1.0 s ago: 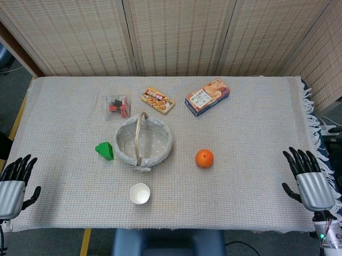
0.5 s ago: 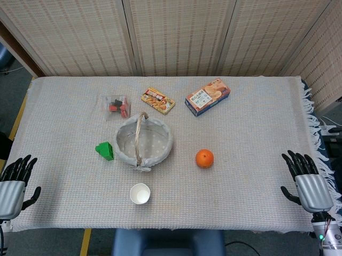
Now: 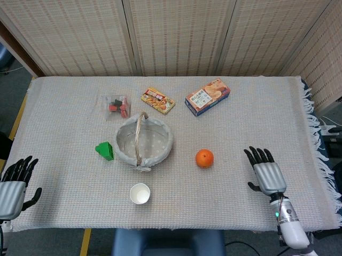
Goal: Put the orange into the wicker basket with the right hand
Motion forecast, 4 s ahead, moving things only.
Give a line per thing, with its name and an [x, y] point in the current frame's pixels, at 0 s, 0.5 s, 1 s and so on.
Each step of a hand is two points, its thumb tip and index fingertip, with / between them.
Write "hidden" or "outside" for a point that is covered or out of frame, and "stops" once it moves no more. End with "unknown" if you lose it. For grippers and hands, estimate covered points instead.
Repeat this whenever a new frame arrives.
orange: [204, 158] [204, 158] [202, 161] [187, 148] [163, 139] [153, 141] [153, 141] [149, 147] [149, 151]
left hand: [40, 188]/[37, 159] [41, 189]/[39, 160] [45, 191]/[43, 162] stops
right hand: [249, 183]/[245, 150] [217, 176]/[212, 145] [202, 172]/[199, 144] [185, 159]/[182, 134] [162, 150]/[158, 127] [151, 150]/[147, 126] [161, 150]/[154, 118] [210, 171]/[202, 139] [253, 194]/[247, 161]

